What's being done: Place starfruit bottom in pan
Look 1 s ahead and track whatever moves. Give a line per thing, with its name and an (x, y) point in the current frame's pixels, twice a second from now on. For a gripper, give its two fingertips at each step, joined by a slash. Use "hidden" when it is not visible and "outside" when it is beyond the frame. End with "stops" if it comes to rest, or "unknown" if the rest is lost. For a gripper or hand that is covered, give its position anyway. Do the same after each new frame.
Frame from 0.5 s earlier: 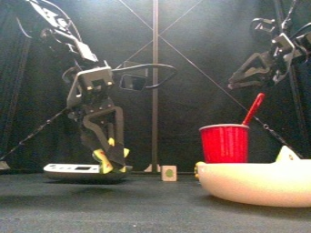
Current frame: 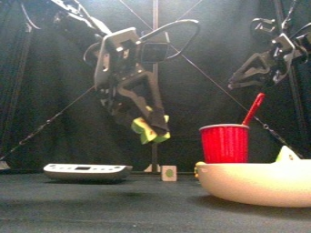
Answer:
yellow-green starfruit bottom piece: (151, 127) (192, 131) hidden
robot's left gripper: (168, 128)/(177, 113) (211, 126)/(227, 109) (214, 133)/(236, 111)

